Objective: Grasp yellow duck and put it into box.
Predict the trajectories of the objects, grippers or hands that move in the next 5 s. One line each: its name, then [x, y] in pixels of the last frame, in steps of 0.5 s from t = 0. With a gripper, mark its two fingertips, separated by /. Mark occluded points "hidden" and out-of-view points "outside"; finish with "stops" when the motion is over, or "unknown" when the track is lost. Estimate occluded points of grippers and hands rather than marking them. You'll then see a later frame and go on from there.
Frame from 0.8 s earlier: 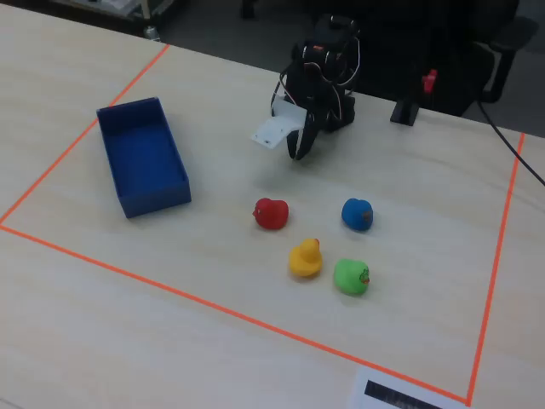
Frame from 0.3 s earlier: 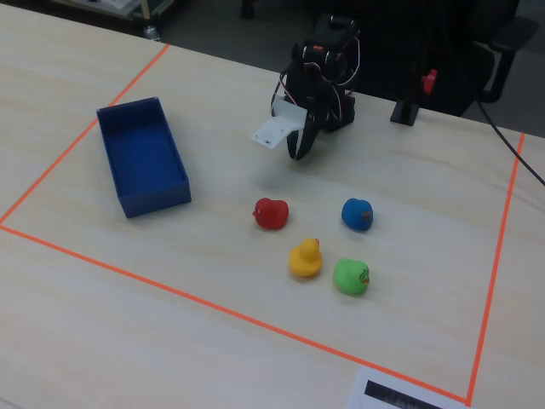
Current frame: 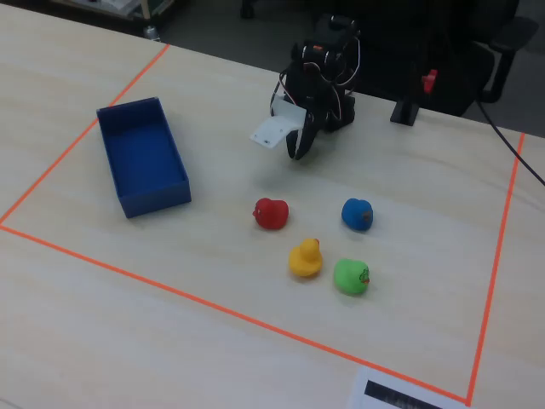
yellow rubber duck: [306, 259] [306, 259] [306, 259] [306, 259] [306, 259] [305, 257] [298, 244] [284, 216] [203, 170] [148, 143] [138, 159]
gripper: [294, 160]/[294, 160] [286, 144]/[297, 149] [284, 169]/[306, 180] [298, 207]/[321, 220] [309, 230]/[333, 244] [297, 246]/[321, 260] [290, 250]/[292, 252] [277, 223]/[279, 224] [204, 167]/[205, 169] [129, 128]/[130, 130] [139, 143]/[143, 154]

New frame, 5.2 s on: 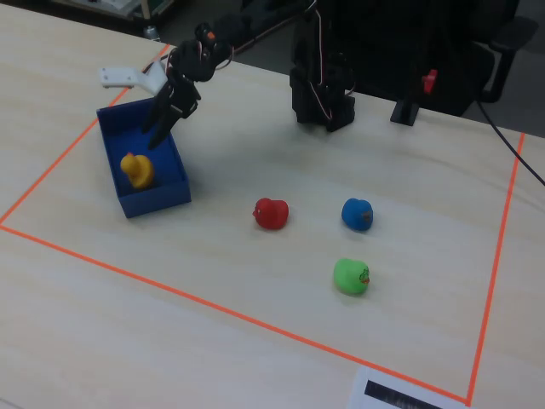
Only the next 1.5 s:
yellow rubber duck: [138, 170] [152, 158] [154, 162] [154, 168]
gripper: [142, 135]/[146, 147] [254, 152]/[254, 152] [285, 161]/[285, 161] [288, 158]/[289, 159]

